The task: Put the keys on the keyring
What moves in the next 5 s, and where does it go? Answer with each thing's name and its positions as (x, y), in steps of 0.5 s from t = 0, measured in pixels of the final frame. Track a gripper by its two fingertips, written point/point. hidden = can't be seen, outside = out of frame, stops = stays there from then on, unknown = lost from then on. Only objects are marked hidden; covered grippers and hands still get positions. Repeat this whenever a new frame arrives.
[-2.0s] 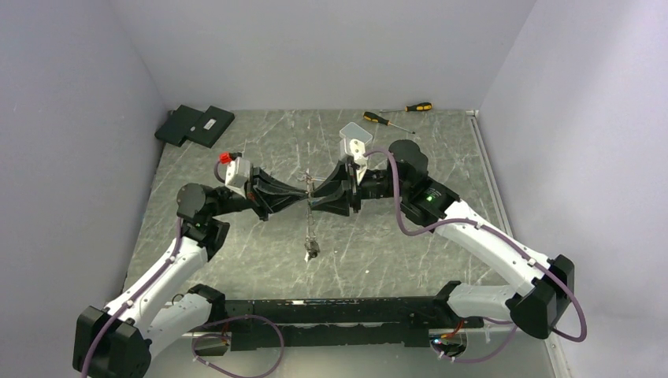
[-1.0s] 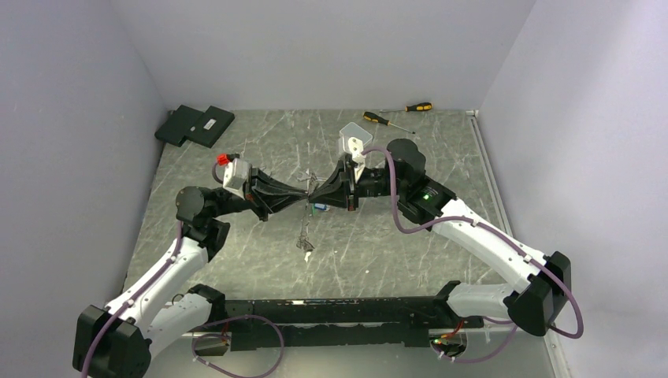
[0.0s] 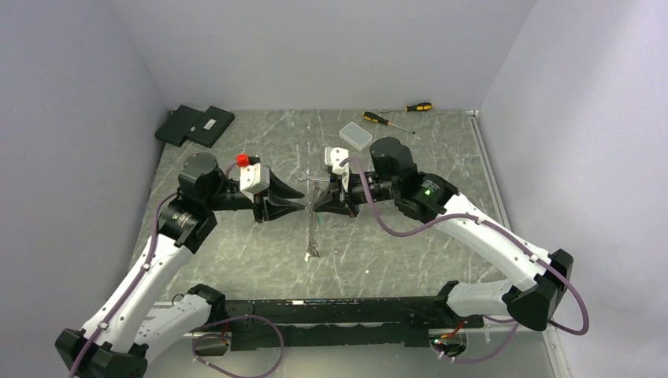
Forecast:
robot's left gripper: (304, 196)/(304, 206) (309, 210)/(309, 214) (311, 210)/(311, 218) (310, 207)/(311, 212) (313, 210)/(313, 216) (314, 211)/(314, 214) (314, 212)/(314, 212) (312, 211)/(312, 211) stops

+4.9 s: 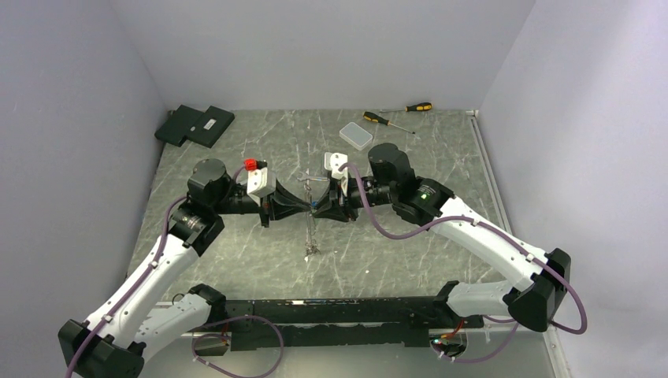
large flat metal keyring: (310, 217) (310, 222) (310, 222) (306, 222) (305, 222) (305, 222) (305, 228) (305, 234) (310, 238) (317, 235) (317, 237)
robot's left gripper: (310, 207)/(310, 207) (310, 207)/(310, 207) (311, 208)/(311, 208) (310, 207)/(310, 207) (313, 204)/(313, 204) (314, 208)/(314, 208) (318, 213)/(318, 213) (322, 221)/(322, 221) stops
robot's right gripper: (314, 214)/(314, 208) (313, 214)/(314, 206) (313, 214)/(313, 204) (313, 209)/(313, 209) (311, 209)/(311, 209) (311, 212)/(311, 212) (313, 215)/(313, 215) (315, 217)/(315, 217) (318, 218)/(318, 218) stops

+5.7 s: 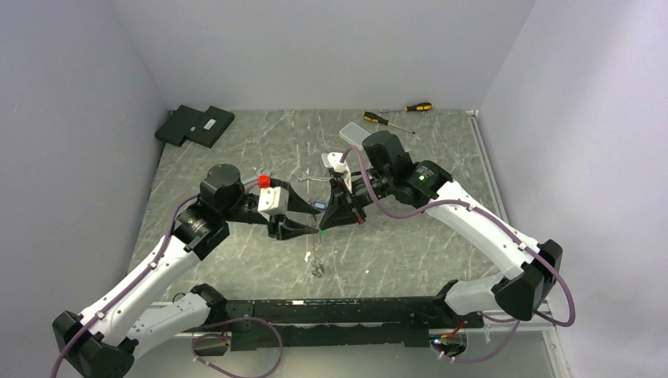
large flat metal keyring: (316, 239) (315, 239) (304, 232) (264, 235) (265, 229) (281, 227) (286, 220) (282, 224) (278, 232) stops
key with green tag: (323, 232) (325, 236) (314, 222) (274, 220) (278, 214) (298, 210) (307, 207) (305, 210) (302, 215) (300, 215) hidden
robot's left gripper: (319, 213)/(318, 229) (311, 201)/(313, 236) (281, 183)/(300, 214) (230, 170)/(264, 189) (212, 170)/(249, 185) (220, 169)/(255, 185) (224, 168)/(258, 185) stops
robot's right gripper: (320, 227)/(320, 227) (320, 226)/(320, 226) (308, 214)/(308, 214) (267, 214)/(267, 214) (265, 210)/(265, 210) (295, 202)/(295, 202) (306, 197)/(306, 197) (291, 208)/(291, 208) (297, 212)/(299, 209) (306, 215)/(313, 204) (297, 222)/(305, 210)

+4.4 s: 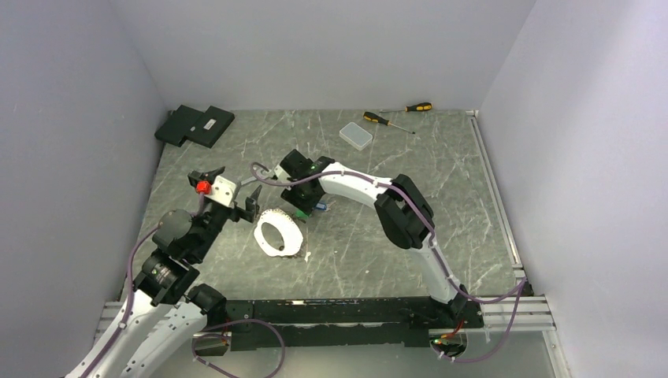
key with green tag: (300, 215) hidden hidden hidden hidden hidden (300, 193) stops
robot's left gripper: (226, 167)/(260, 184) (226, 167)/(260, 184) (226, 167)/(260, 184) (227, 167)/(261, 184) (227, 167)/(261, 184) (225, 167)/(260, 184) (226, 167)/(260, 183) (235, 169)/(267, 184) stops
robot's right gripper: (306, 213)/(313, 203) (297, 221)/(306, 210) (300, 221)/(308, 210) (301, 209)/(304, 204) (305, 195)/(314, 183) (314, 182)/(329, 166) (333, 185)/(359, 173) (337, 192)/(364, 181) (362, 171)/(391, 165) (361, 174)/(391, 166) (345, 181)/(373, 170)

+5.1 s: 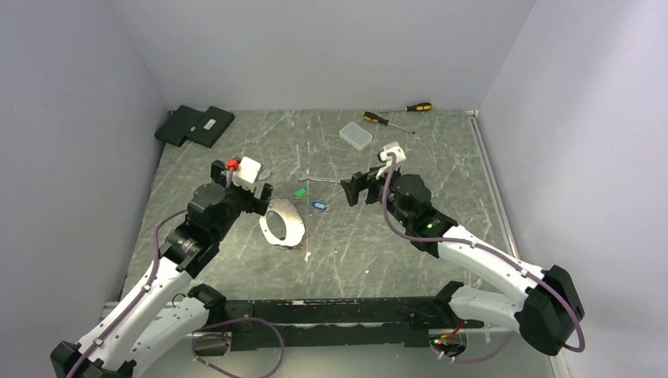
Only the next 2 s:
robot's left gripper: (237, 170)/(268, 185) (234, 169)/(266, 184) (233, 169)/(265, 183) (238, 167)/(270, 178) (239, 163)/(271, 166)
robot's right gripper: (342, 180)/(370, 168) (333, 176)/(360, 161) (330, 175)/(354, 156) (332, 169)/(359, 151) (334, 169)/(361, 152)

